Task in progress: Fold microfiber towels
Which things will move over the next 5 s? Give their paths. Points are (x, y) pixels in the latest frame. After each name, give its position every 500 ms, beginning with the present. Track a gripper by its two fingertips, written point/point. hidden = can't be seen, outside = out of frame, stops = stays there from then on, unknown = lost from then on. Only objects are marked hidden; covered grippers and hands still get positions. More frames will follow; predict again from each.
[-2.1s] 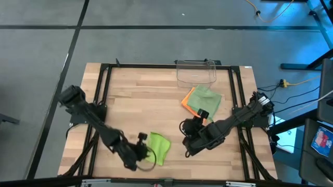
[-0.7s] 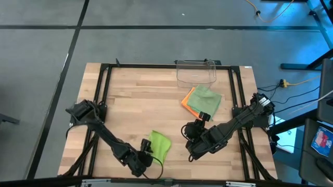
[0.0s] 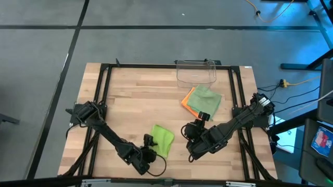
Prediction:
lime green towel: (161, 141) (162, 141) (173, 129) (184, 117) (198, 97) (204, 91) (203, 97) stops
robot's left gripper: (156, 142)/(155, 150) (156, 145)/(156, 148) (158, 136)/(158, 136) (180, 115)/(180, 115) (196, 93)/(196, 93) (205, 90)/(205, 90) (198, 104)/(198, 104) (198, 102)/(196, 107) (196, 97)/(194, 102) (174, 85)/(172, 91) (172, 73)/(171, 78)
robot's right gripper: (189, 129)/(191, 123) (189, 129)/(191, 123) (196, 126)/(198, 120) (208, 132)/(210, 126) (215, 135)/(216, 129) (215, 136)/(216, 129) (217, 139)/(218, 132) (218, 140)/(219, 133) (218, 140)/(219, 133) (206, 128)/(209, 123) (202, 102)/(206, 101)

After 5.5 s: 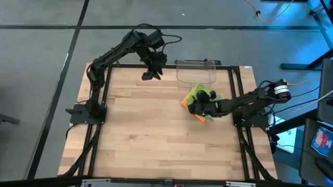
lime green towel: (202, 98) (201, 98) (201, 99) (201, 99) (200, 99) (200, 99) (199, 99) (199, 98) (193, 81) (195, 71) (200, 72)
sage green towel: (204, 102) (204, 102) (204, 102) (204, 102) (204, 102) (204, 103) (204, 103) (204, 103) (195, 86) (193, 75) (197, 75)
orange towel: (198, 105) (198, 105) (198, 105) (198, 105) (198, 105) (199, 105) (200, 105) (200, 105) (192, 81) (190, 66) (193, 67)
robot's left gripper: (162, 75)/(160, 79) (165, 82)/(163, 86) (159, 83)/(158, 87) (171, 96)/(170, 101) (176, 99)/(177, 102) (186, 103)/(186, 105) (193, 106)/(193, 108) (194, 105)/(194, 107) (190, 91)/(189, 94) (208, 53)/(208, 53) (203, 45)/(203, 47)
robot's right gripper: (192, 96)/(196, 94) (193, 99)/(197, 96) (198, 96)/(201, 92) (210, 107)/(213, 105) (207, 99)/(211, 97) (204, 100)/(208, 98) (196, 102)/(199, 99) (196, 104)/(199, 100) (192, 91)/(195, 87) (197, 67)/(200, 63) (203, 66)/(206, 63)

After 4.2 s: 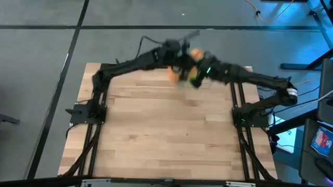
lime green towel: (189, 71) (198, 72) (200, 73) (200, 75) (201, 77) (201, 77) (201, 77) (203, 77) stops
sage green towel: (189, 75) (195, 74) (197, 76) (198, 78) (199, 80) (199, 80) (200, 80) stops
orange towel: (186, 65) (193, 66) (193, 68) (191, 70) (190, 72) (188, 72) (189, 74) (191, 76) stops
teal towel: hidden (196, 54) (193, 56) (190, 59) (186, 62) (185, 63) (185, 65) (188, 71) (190, 72) stops
robot's left gripper: (201, 66)/(200, 67) (207, 55)/(207, 55) (200, 46)/(200, 48) (181, 41)/(181, 43) (170, 39)/(170, 41) (170, 43)/(170, 46) (172, 46)/(172, 48) stops
robot's right gripper: (191, 76)/(194, 72) (201, 69)/(204, 65) (204, 67)/(208, 64) (206, 68)/(209, 65) (189, 76)/(192, 73) (193, 69)/(197, 66) (185, 68)/(188, 65) (191, 78)/(194, 75) (185, 61)/(188, 58) (190, 69)/(193, 65) (198, 82)/(201, 79)

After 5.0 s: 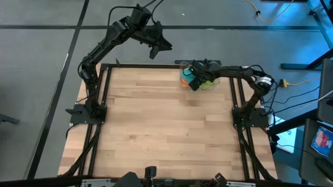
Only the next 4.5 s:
robot's left gripper: (172, 47)/(172, 49) (171, 46)/(171, 49) (158, 65)/(158, 67) (142, 80)/(142, 82) (140, 86)/(140, 89) (138, 90)/(139, 93) stops
robot's right gripper: (198, 82)/(201, 79) (198, 73)/(201, 70) (203, 75)/(206, 71) (208, 92)/(210, 88) (208, 91)/(209, 86) (212, 94)/(213, 89) (209, 96)/(210, 92) stops

